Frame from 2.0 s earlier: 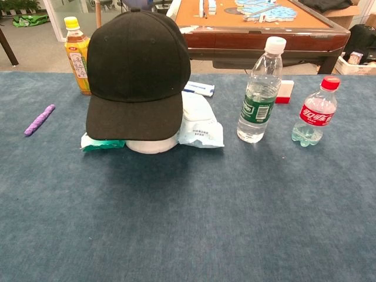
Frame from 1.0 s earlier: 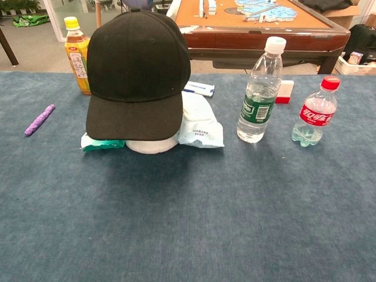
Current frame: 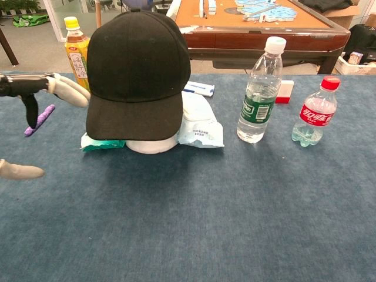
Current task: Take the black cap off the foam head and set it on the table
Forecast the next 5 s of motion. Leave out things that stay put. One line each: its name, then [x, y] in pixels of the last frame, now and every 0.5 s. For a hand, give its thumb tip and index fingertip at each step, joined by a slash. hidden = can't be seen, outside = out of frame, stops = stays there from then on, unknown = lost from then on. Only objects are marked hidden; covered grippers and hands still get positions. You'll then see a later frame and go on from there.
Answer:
black baseball cap: [137, 74] [137, 74] [137, 74] [137, 74] [136, 75] [136, 75] [136, 74] [136, 73] [137, 72] [139, 70] [139, 64]
left robot hand: [44, 173]/[87, 105] [71, 169]/[106, 111] [93, 161]/[117, 116] [106, 156]/[125, 118] [110, 153]/[126, 117] [108, 149]/[116, 118] [109, 147]/[112, 121] [112, 141]/[114, 113] [109, 132]/[115, 101] [107, 121]/[114, 100] [102, 111]/[104, 95]

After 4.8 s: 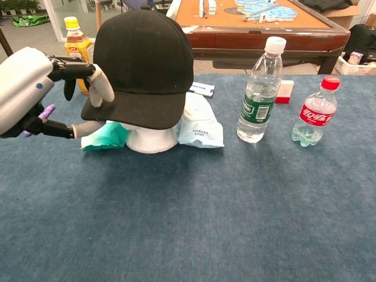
black baseball cap: [140, 69] [138, 57] [135, 46] [134, 40] [133, 36] [132, 32] [132, 29] [134, 28] [134, 27] [121, 25] [96, 27]
left robot hand: [106, 120]/[111, 100] [96, 96]/[94, 88] [92, 64]/[89, 58] [90, 31]/[85, 25] [86, 14]/[81, 9] [83, 4]/[79, 0] outside outside outside outside outside

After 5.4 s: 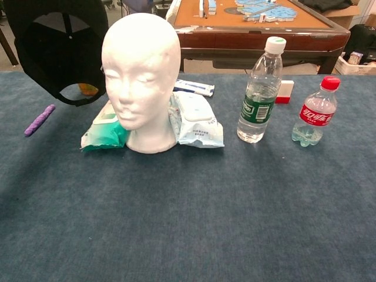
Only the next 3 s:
black baseball cap: [59, 39] [37, 41] [27, 55] [23, 104] [17, 128] [18, 140] [18, 140]

